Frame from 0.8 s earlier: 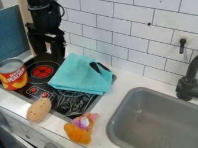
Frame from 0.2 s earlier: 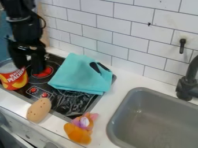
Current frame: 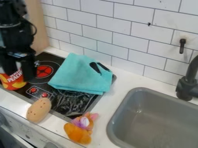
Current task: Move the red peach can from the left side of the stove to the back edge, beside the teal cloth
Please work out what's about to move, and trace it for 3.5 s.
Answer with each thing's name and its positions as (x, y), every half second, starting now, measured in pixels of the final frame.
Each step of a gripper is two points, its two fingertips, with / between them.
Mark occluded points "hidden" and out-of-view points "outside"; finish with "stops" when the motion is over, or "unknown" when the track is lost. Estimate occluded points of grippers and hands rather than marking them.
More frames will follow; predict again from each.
red peach can: (13, 74) (13, 74) (13, 74) (14, 74) (20, 70) (39, 63) (51, 56) (50, 55)
black robot gripper: (11, 75)/(29, 81) (0, 80)/(13, 87) outside outside (0, 76)/(2, 83) (19, 72)/(26, 78) (33, 66)/(44, 71) (27, 66)/(41, 72)

